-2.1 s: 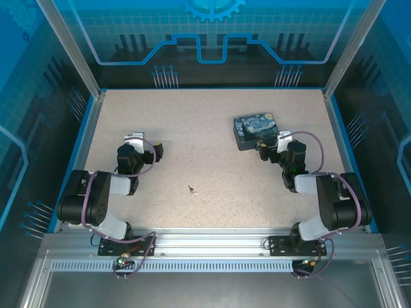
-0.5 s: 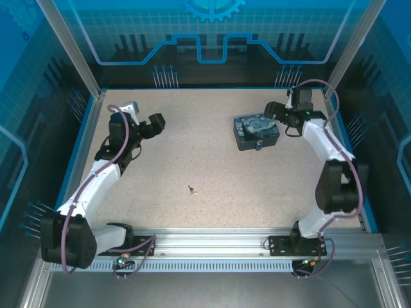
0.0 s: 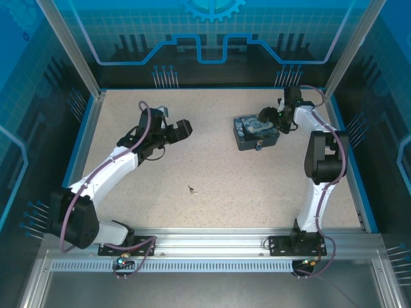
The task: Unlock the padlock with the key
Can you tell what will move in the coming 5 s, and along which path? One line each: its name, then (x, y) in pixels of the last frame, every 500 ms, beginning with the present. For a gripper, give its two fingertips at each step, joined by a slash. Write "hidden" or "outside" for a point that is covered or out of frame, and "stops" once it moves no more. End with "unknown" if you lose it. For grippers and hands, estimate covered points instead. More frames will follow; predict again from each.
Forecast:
blue Starry Night tin box: (256, 132) (227, 140) (216, 141) (212, 142) (211, 144) stops
small blue padlock: (259, 146) (225, 156) (215, 156) (213, 157) (211, 160) (209, 162) hidden hidden hidden hidden hidden
robot's left gripper: (169, 135)/(188, 128) (179, 140)/(198, 132) (187, 136)/(205, 129) (188, 139)/(205, 131) (186, 141)/(203, 132) (177, 142)/(195, 133) (161, 160)/(179, 150) (158, 164)/(175, 152) (157, 164)/(174, 151) stops
robot's right gripper: (260, 121)/(275, 128) (233, 136)/(247, 142) (222, 129)/(237, 137) (212, 135)/(228, 141) (209, 138)/(227, 144) (224, 131)/(243, 137) (197, 179)/(209, 174) (189, 192)/(196, 187) stops

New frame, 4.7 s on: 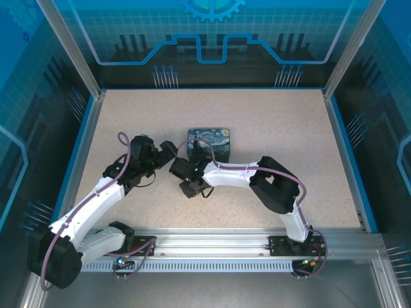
small metal keys on a ring: hidden hidden hidden hidden (211, 175) (213, 168) (213, 165) (213, 162) (213, 158) stops
robot's left gripper: (156, 163)/(173, 149) (156, 162)/(172, 149) (156, 162)/(172, 148) (158, 163)/(174, 150) (177, 162)/(193, 151) (201, 163)/(211, 154) (206, 160)/(212, 152) (212, 156)/(214, 150) (214, 151)/(215, 149) (213, 149)/(213, 149) (212, 147)/(212, 147)
robot's right gripper: (190, 191)/(196, 187) (190, 192)/(196, 188) (190, 192)/(194, 190) (202, 188)/(203, 188) (214, 174)/(214, 174) (216, 169)/(216, 169) (214, 163)/(214, 163) (215, 157)/(215, 157) (215, 156)/(216, 156) (216, 157)/(216, 157) (224, 150)/(230, 152)

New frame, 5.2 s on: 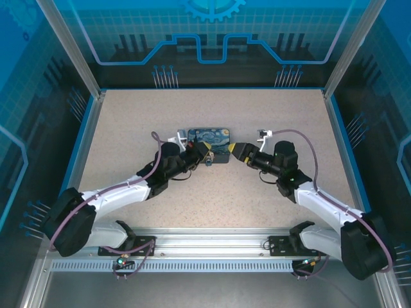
small metal keys on a ring: (211, 155) (207, 155) (203, 155) (201, 156) (200, 156) (200, 156) (203, 158) (210, 156) (212, 153) stops
robot's left gripper: (210, 147)/(210, 147) (200, 154)/(200, 154) (195, 153)/(196, 153) (196, 151)/(196, 151) (196, 151)/(197, 151) (196, 150)/(196, 150) (194, 153)/(200, 143) (190, 144)/(196, 135) (206, 145)/(210, 139) (212, 146)/(214, 142) (211, 144)/(211, 144)
robot's right gripper: (230, 146)/(236, 151) (220, 149)/(226, 156) (204, 151)/(208, 156) (202, 152)/(204, 155) (200, 153)/(201, 154) (201, 153)/(201, 153) (203, 157)/(203, 157) (215, 154)/(215, 154) (215, 151)/(215, 151) (215, 149)/(215, 149) (214, 148)/(215, 148)

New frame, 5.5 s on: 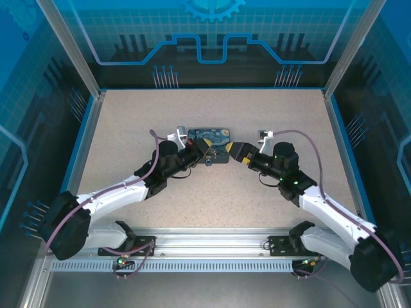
small metal keys on a ring: (213, 152) (211, 150) (205, 146) (205, 145) (204, 144) (203, 144) (203, 144) (202, 143) (206, 143) (211, 144) (221, 149)
robot's left gripper: (210, 143)/(210, 143) (208, 141)/(208, 141) (201, 138)/(201, 138) (200, 135)/(200, 135) (200, 134)/(200, 134) (199, 134)/(200, 134) (199, 133)/(199, 133) (199, 133)/(199, 133) (199, 134)/(199, 134) (187, 140)/(193, 130) (177, 156)/(195, 151)
robot's right gripper: (228, 146)/(238, 152) (228, 151)/(241, 155) (216, 140)/(218, 143) (207, 137)/(208, 139) (204, 139)/(205, 140) (205, 139)/(205, 140) (205, 140)/(205, 141) (205, 140)/(205, 140) (205, 141)/(205, 141) (214, 142)/(214, 142) (228, 149)/(228, 149)

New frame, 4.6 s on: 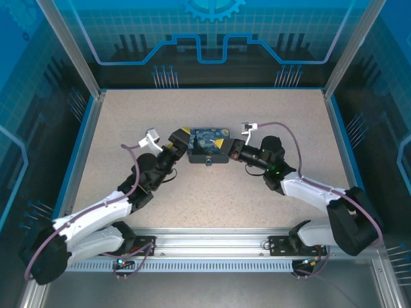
small metal keys on a ring: (213, 144) (223, 150) (221, 151) (220, 145) (218, 137) (218, 133) stops
robot's left gripper: (181, 139)/(188, 130) (178, 162)/(196, 158) (185, 176)/(204, 176) (196, 169)/(213, 172) (201, 161)/(217, 164) (204, 160)/(219, 163) (208, 157)/(223, 159) (212, 156)/(225, 157) (213, 156)/(224, 156) stops
robot's right gripper: (217, 142)/(217, 142) (228, 149)/(228, 149) (224, 148)/(224, 149) (221, 145)/(221, 145) (220, 128)/(220, 128) (219, 132)/(220, 133) stops

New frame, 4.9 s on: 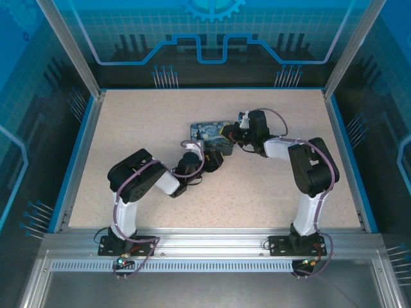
small metal keys on a ring: (218, 133) (218, 133) (218, 133) (218, 134) (218, 134) (218, 135) (220, 134) (229, 129) (232, 150) (233, 155) (231, 149)
robot's left gripper: (213, 157)/(222, 155) (214, 156)/(221, 155) (213, 155)/(217, 154) (214, 155)/(218, 153) (214, 155)/(216, 154) (214, 158)/(215, 157) (215, 160)/(216, 160) (216, 158)/(217, 157) (218, 149)/(219, 148) (219, 145)/(220, 144) (217, 151)/(218, 150)
robot's right gripper: (220, 133)/(220, 133) (220, 133)/(220, 133) (220, 133)/(220, 133) (220, 133)/(220, 134) (220, 133)/(220, 133) (220, 134)/(220, 134) (221, 135)/(221, 135) (233, 129)/(233, 129) (239, 155)/(239, 156) (234, 157)/(234, 157) (234, 152)/(234, 152)

